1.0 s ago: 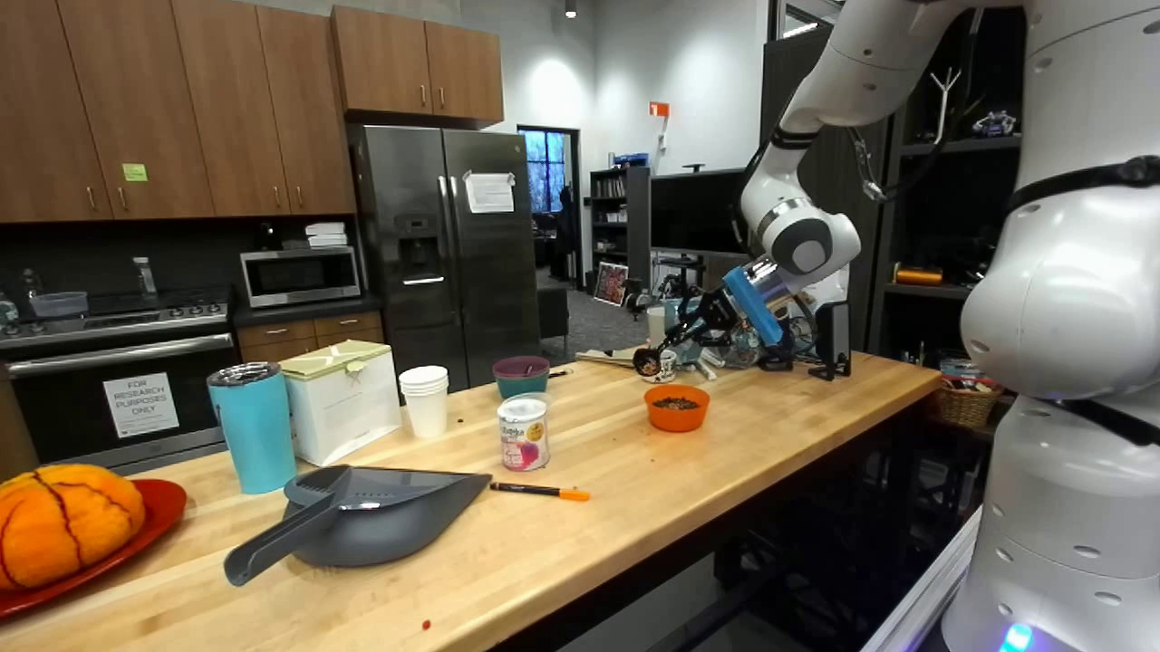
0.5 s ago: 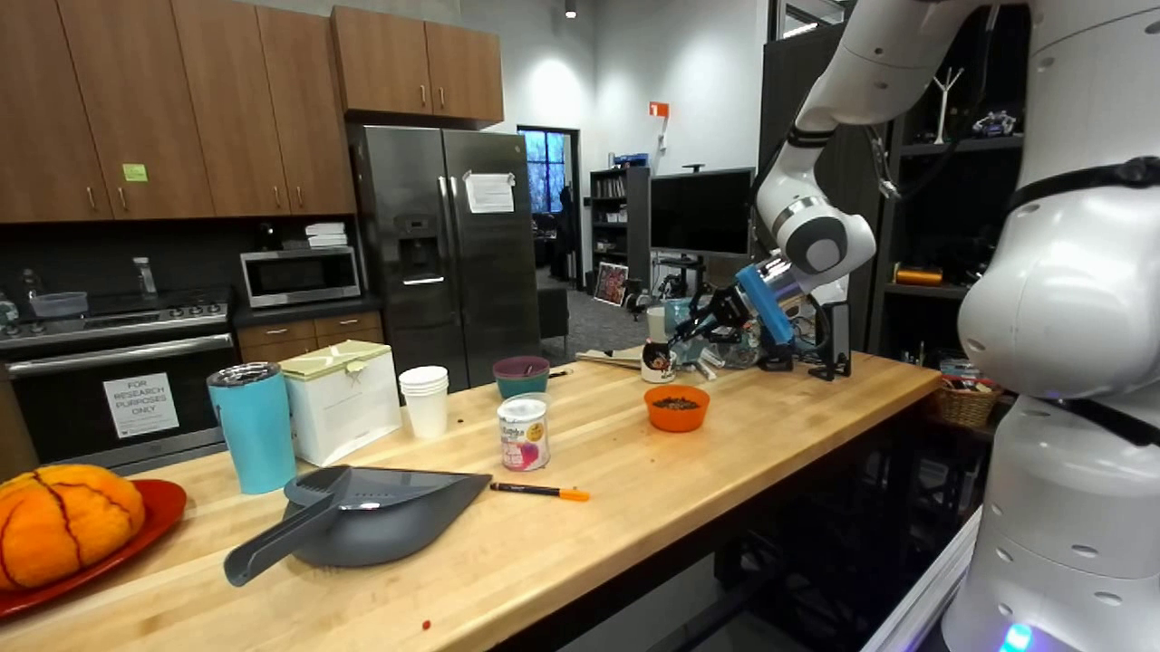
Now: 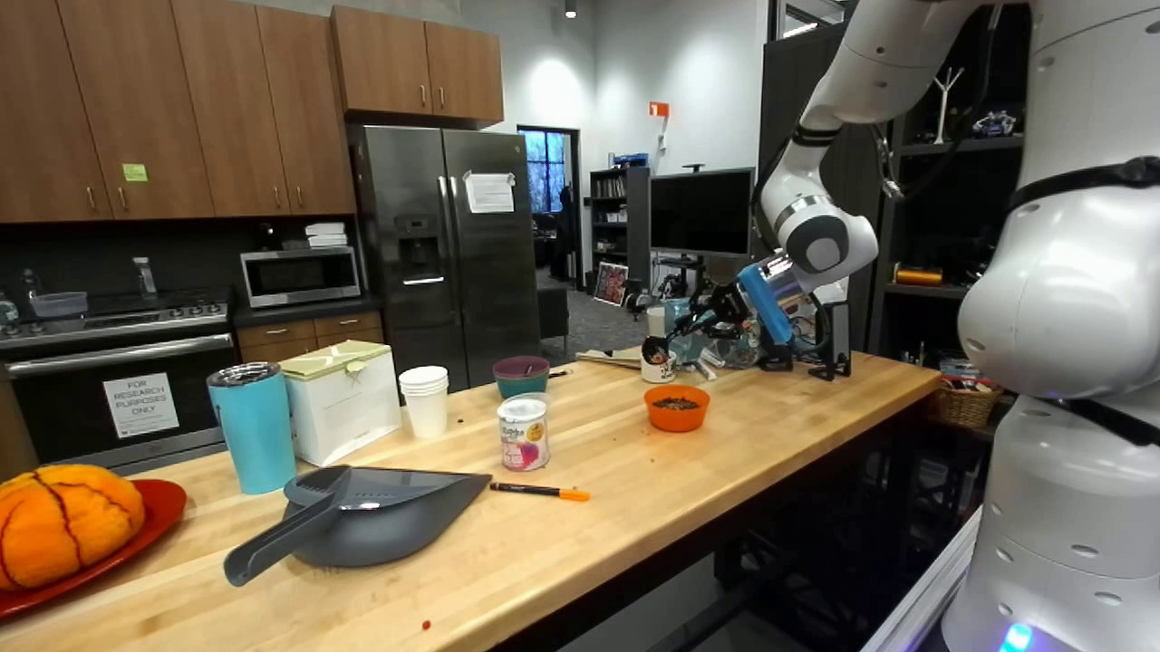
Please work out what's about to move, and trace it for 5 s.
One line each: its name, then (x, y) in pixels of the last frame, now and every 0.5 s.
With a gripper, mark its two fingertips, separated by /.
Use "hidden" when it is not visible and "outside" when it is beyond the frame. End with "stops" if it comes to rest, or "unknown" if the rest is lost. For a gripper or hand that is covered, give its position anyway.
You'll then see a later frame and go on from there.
black serving spoon: (669, 339) (665, 335) (657, 329) (652, 322) (648, 316) (656, 336) (670, 359) (684, 381) (662, 381) (631, 375) (603, 373)
gripper: (679, 334)/(674, 324) (675, 328)/(670, 319) (668, 322)/(664, 313) (662, 315)/(659, 305) (661, 307)/(657, 298) (668, 332)/(664, 322) (678, 361)/(671, 352) (700, 381)/(691, 375) (685, 371)/(676, 366) (642, 359)/(634, 354) (618, 376)/(611, 371)

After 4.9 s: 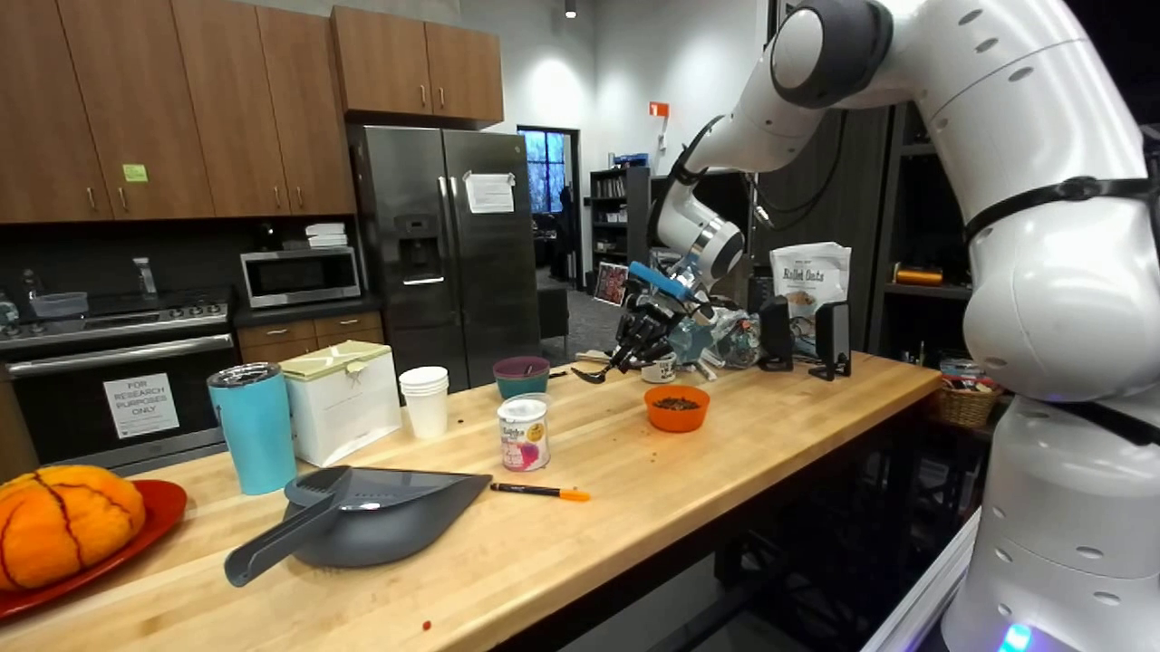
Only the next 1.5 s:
black serving spoon: (604, 369) (602, 391) (604, 404) (605, 406)
gripper: (619, 372)/(612, 367) (615, 389)/(608, 383) (619, 391)/(603, 379) (641, 386)/(609, 367)

